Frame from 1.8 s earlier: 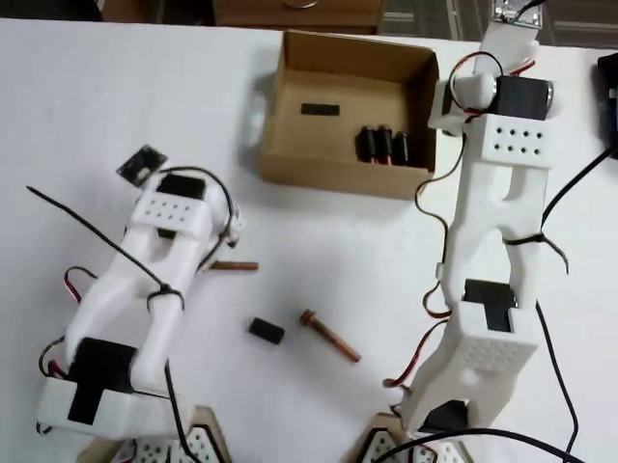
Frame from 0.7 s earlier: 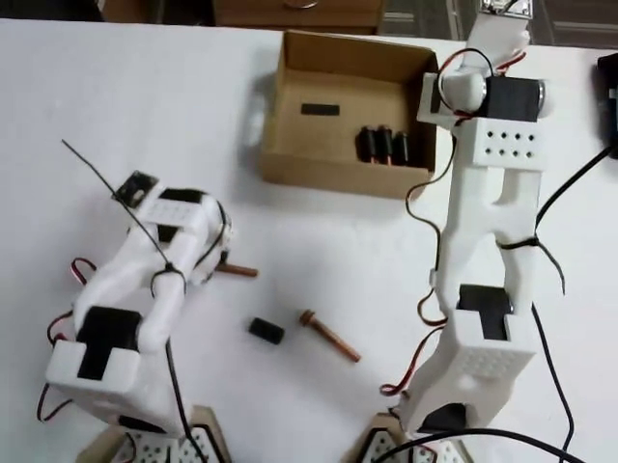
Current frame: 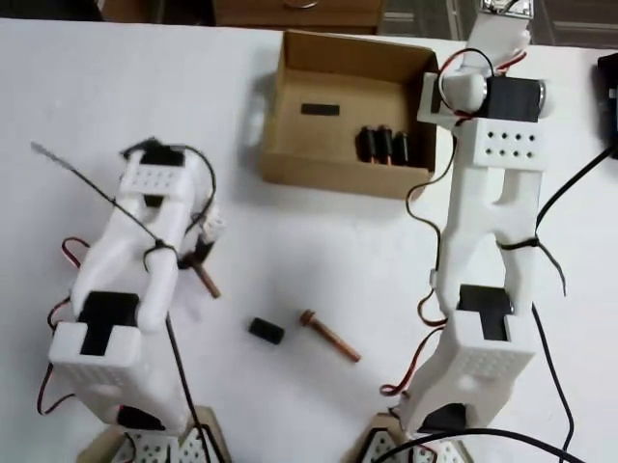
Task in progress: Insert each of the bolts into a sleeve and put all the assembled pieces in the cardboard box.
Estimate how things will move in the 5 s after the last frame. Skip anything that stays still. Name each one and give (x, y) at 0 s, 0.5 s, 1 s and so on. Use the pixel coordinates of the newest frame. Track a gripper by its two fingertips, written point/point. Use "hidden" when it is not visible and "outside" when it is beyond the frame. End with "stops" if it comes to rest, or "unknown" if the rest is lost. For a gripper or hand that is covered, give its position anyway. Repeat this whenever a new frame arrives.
copper bolt: (196, 266) (193, 218) hidden (263, 166) (326, 147) (361, 166) (375, 188) (373, 198) (372, 204) (371, 213) (367, 235)
black sleeve: hidden hidden (464, 95) (406, 213) (381, 252) (371, 258) stops
left gripper: (183, 260)/(197, 255) (185, 205)/(199, 205) (193, 123)/(208, 123) (253, 142)/(273, 149) (320, 117)/(342, 125) (355, 137)/(377, 145) (368, 160)/(390, 168) (365, 170)/(386, 179) (366, 176)/(387, 184) (366, 187)/(386, 195) (360, 213)/(381, 222)
right gripper: (458, 118)/(475, 119) (452, 120)/(469, 121) (454, 100)/(476, 99) (389, 220)/(418, 215) (369, 256)/(393, 249) (360, 261)/(383, 254) stops

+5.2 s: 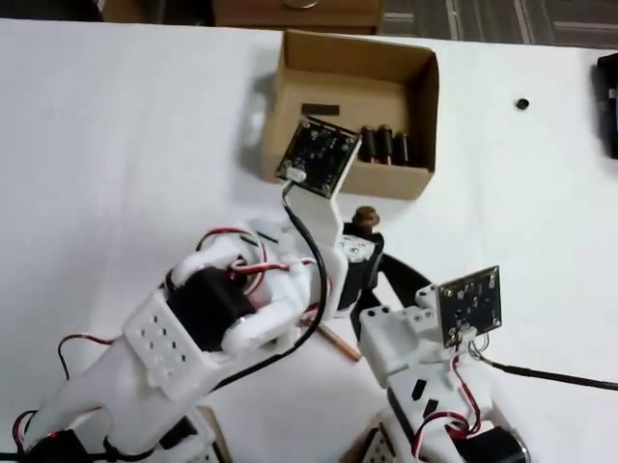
copper bolt: (363, 247) (379, 263) (386, 266) (386, 220) (381, 145) hidden hidden hidden hidden hidden hidden
black sleeve: (368, 260) (381, 263) (387, 263) (387, 214) (381, 135) hidden hidden hidden hidden hidden (345, 146)
left gripper: (355, 228)/(378, 236) (358, 233)/(417, 267) (339, 189)/(377, 211) (292, 193)/(305, 201) (240, 251)/(250, 257) (217, 273)/(225, 278) (203, 284)/(211, 288) (198, 284)/(207, 287) (198, 284)/(207, 287) (198, 284)/(207, 287) (182, 286)/(191, 289)
right gripper: (358, 264)/(381, 257) (371, 263)/(394, 256) (376, 258)/(401, 254) (375, 209)/(400, 207) (370, 134)/(393, 131) (370, 125)/(390, 123) (365, 134)/(383, 132) (341, 144)/(360, 141) (339, 146)/(362, 142) (343, 143)/(370, 136) (348, 168)/(377, 159)

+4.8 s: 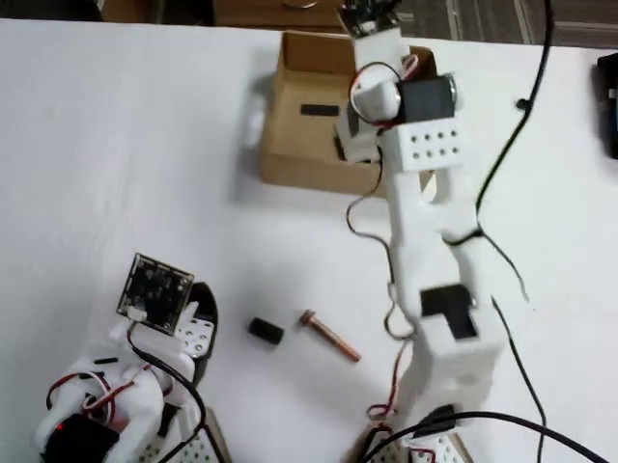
left gripper: (198, 284)/(207, 287) (159, 289)/(168, 292) (120, 294)/(129, 296) (115, 298)/(125, 300) (90, 318)/(99, 318) (84, 321)/(94, 321) (81, 323)/(91, 323) (81, 323)/(91, 323) (81, 323)/(91, 323) (95, 317)/(105, 318) (132, 301)/(158, 304)
right gripper: (346, 141)/(376, 133) (351, 209)/(379, 197) (357, 278)/(383, 260) (323, 338)/(345, 301) (302, 341)/(324, 292) (281, 345)/(302, 297) (262, 347)/(282, 302) (258, 344)/(273, 310) (259, 340)/(270, 318) (258, 317)/(269, 302) (284, 270)/(298, 256)

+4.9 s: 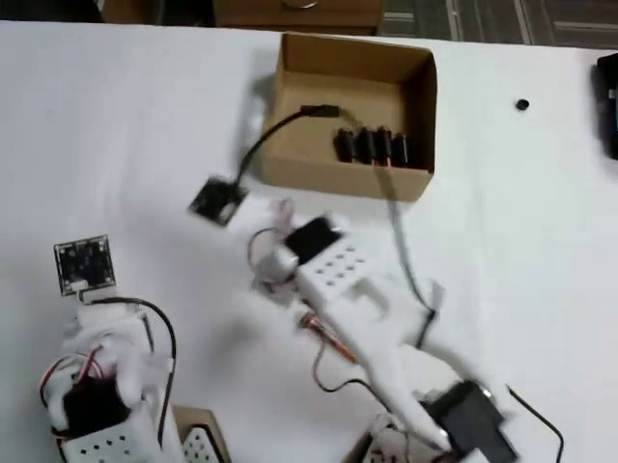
copper bolt: (330, 336) (330, 336) (330, 336) (330, 336) (330, 336) (330, 336) (330, 336) (330, 336) (323, 302) (313, 260) (304, 218)
left gripper: (126, 308)/(143, 311) (159, 272)/(218, 280) (193, 241)/(271, 249) (276, 282)/(338, 287) (301, 308)/(347, 307) (308, 325)/(339, 318) (312, 331)/(332, 324) (313, 331)/(326, 324) (308, 294)/(321, 289) (301, 247)/(316, 244) (295, 201)/(310, 200)
right gripper: (270, 278)/(283, 263) (340, 238)/(356, 226) (385, 219)/(403, 210) (457, 215)/(476, 212) (481, 208)/(501, 207) (491, 199)/(511, 200) (490, 204)/(509, 205) (489, 205)/(508, 206) (482, 200)/(502, 200) (474, 194)/(496, 191) (465, 188)/(489, 182)

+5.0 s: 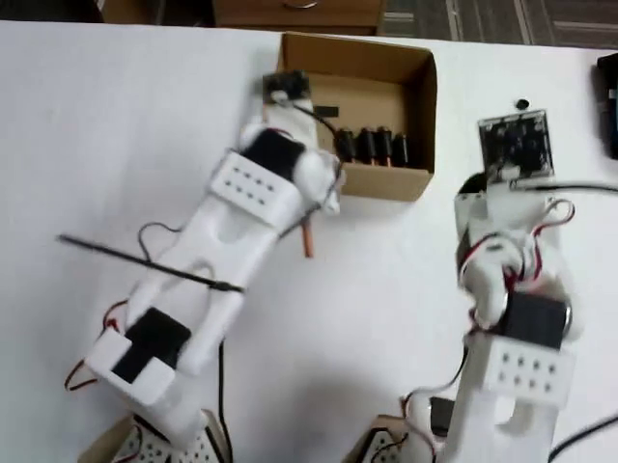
copper bolt: (304, 218) (279, 214) (254, 211) (243, 210) (253, 213) (265, 232) (279, 254) (292, 262) (317, 252) (342, 204) (340, 136)
black sleeve: (477, 187) (399, 218) (321, 249) (274, 266) (272, 264) (274, 259) (281, 255) (290, 254) (314, 241) (340, 226) hidden
left gripper: (295, 201)/(310, 200) (268, 197)/(284, 197) (242, 194)/(259, 194) (230, 194)/(247, 193) (240, 197)/(257, 197) (252, 216)/(270, 216) (261, 232)/(295, 234) (239, 207)/(302, 207) (190, 190)/(239, 186) (180, 242)/(196, 243) (207, 283)/(219, 287)
right gripper: (465, 188)/(489, 182) (388, 219)/(410, 211) (311, 250)/(331, 239) (264, 269)/(283, 256) (261, 268)/(282, 254) (265, 261)/(285, 248) (271, 255)/(292, 242) (276, 249)/(301, 238) (295, 233)/(325, 226) (324, 187)/(351, 183) (329, 128)/(349, 123)

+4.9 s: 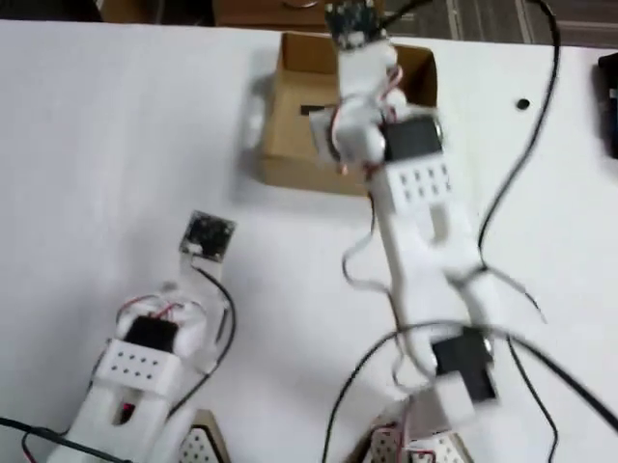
copper bolt: (340, 136) hidden hidden hidden (325, 160) (328, 162) stops
left gripper: (207, 283)/(219, 287) (207, 283)/(219, 287) (207, 284)/(219, 288) (207, 285)/(219, 288) (207, 285)/(219, 288) (205, 285)/(217, 288) (197, 281)/(209, 285) (182, 281)/(192, 285) (173, 298)/(183, 301) (184, 321)/(195, 324) (188, 327)/(200, 330)
right gripper: (329, 126)/(350, 122) (326, 135)/(345, 130) (322, 144)/(341, 139) (319, 151)/(338, 146) (316, 152)/(340, 145) (330, 140)/(358, 133) (376, 185)/(409, 177) (413, 245)/(450, 240) (409, 276)/(439, 274) (396, 311)/(418, 308) (393, 322)/(412, 318)

